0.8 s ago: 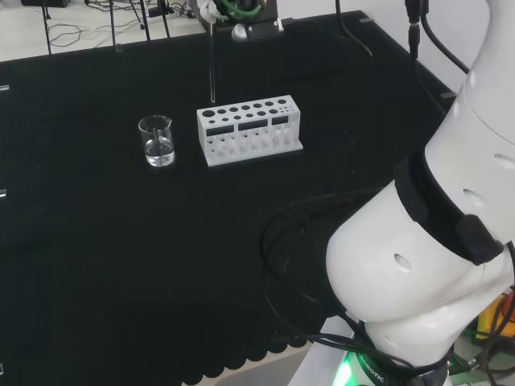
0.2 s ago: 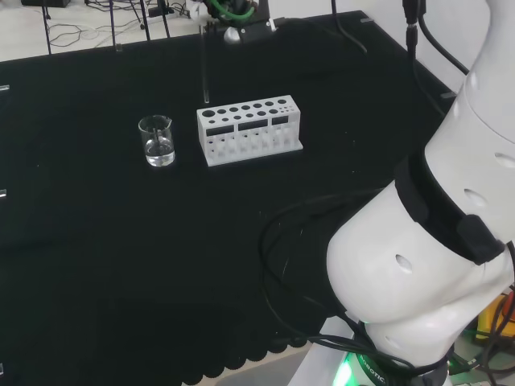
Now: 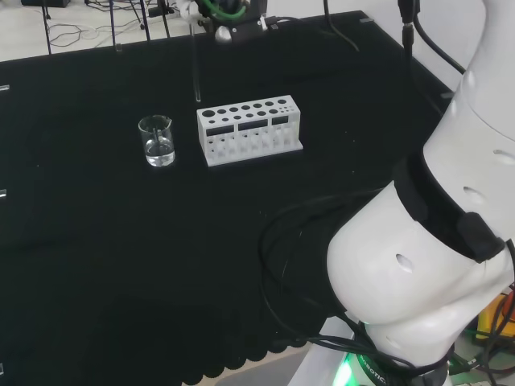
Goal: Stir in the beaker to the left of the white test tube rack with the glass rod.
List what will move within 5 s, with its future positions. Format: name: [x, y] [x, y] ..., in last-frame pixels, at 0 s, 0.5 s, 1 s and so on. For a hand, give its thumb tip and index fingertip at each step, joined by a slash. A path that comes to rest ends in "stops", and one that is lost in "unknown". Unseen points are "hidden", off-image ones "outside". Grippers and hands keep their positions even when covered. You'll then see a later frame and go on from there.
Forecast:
glass rod: [194, 54] [154, 61] [155, 62] [147, 78] [147, 93] [148, 98] [149, 101] [156, 102] [156, 105] [150, 107] [149, 107]
five-fingered robot hand: [195, 18]/[187, 16] [155, 27]/[147, 23] [155, 28]/[147, 26] [145, 44]/[137, 42] [145, 60]/[137, 57] [146, 66]/[138, 63] [147, 69]/[139, 67] [154, 70]/[146, 68] [156, 73]/[148, 70] [149, 75]/[141, 73] [146, 74]/[138, 72]

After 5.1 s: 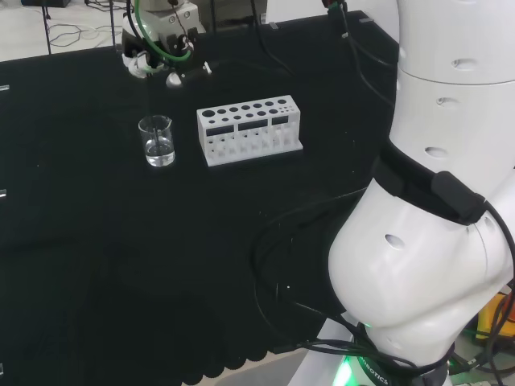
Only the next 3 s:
five-fingered robot hand: [146, 74]/[138, 72] [156, 72]/[148, 70] [148, 77]/[140, 75] [151, 74]/[143, 72] [155, 72]/[147, 70] [148, 76]/[140, 74] [140, 75]/[132, 72]

